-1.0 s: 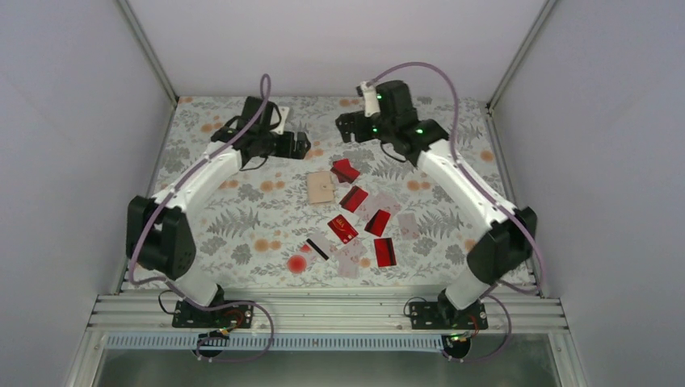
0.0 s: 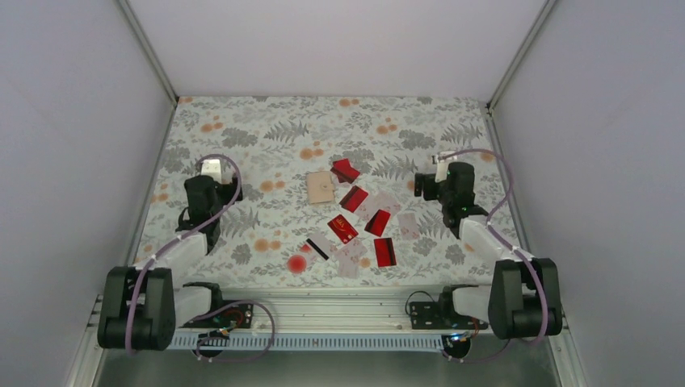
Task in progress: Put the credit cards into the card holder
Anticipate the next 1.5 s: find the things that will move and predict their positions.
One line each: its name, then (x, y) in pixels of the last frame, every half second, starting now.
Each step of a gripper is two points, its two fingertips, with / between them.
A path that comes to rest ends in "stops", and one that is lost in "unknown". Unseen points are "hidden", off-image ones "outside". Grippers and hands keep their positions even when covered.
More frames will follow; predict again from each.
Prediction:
robot's left gripper: (200, 176)/(235, 174) (205, 164)/(237, 164) stops

